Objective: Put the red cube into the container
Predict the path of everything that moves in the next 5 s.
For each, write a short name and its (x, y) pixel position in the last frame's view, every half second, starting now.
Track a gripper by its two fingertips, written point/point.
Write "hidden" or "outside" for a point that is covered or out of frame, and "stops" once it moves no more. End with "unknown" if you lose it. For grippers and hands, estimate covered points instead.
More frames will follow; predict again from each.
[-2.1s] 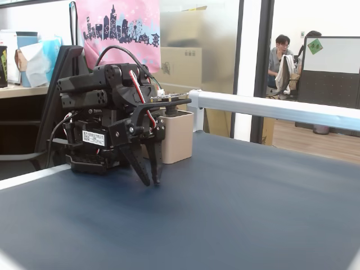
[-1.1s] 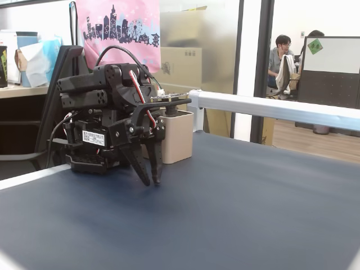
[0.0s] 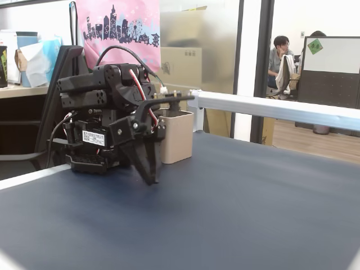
black robot gripper: (150, 184)/(155, 182) (159, 167)/(165, 166) (148, 158)/(159, 158) (120, 176)/(142, 179) (91, 222)/(164, 224) (70, 269)/(204, 269) outside outside outside outside outside

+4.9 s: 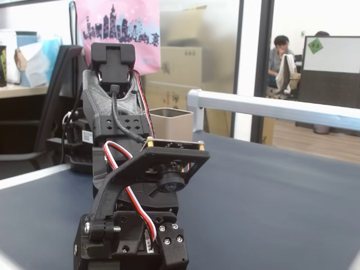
red cube: hidden (233, 251) (273, 174) (269, 122) (236, 101) (199, 89) (177, 85) (172, 90) hidden hidden hidden
black robot gripper: outside (209, 267)/(252, 243) (259, 184)/(279, 169) (264, 128)/(269, 120) (235, 106)/(234, 100) (201, 93)/(196, 89) (180, 90)/(173, 85) (175, 95)/(165, 90) (174, 95)/(158, 89) (174, 95)/(152, 89) (174, 95)/(150, 89)

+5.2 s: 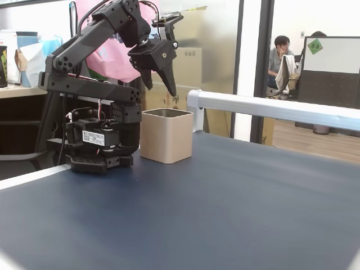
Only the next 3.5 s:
black robot gripper: (174, 96)/(150, 89) (181, 96)/(175, 94) (174, 126)/(175, 124) (166, 153)/(172, 151) (155, 170)/(161, 169) (145, 187)/(151, 186) stops

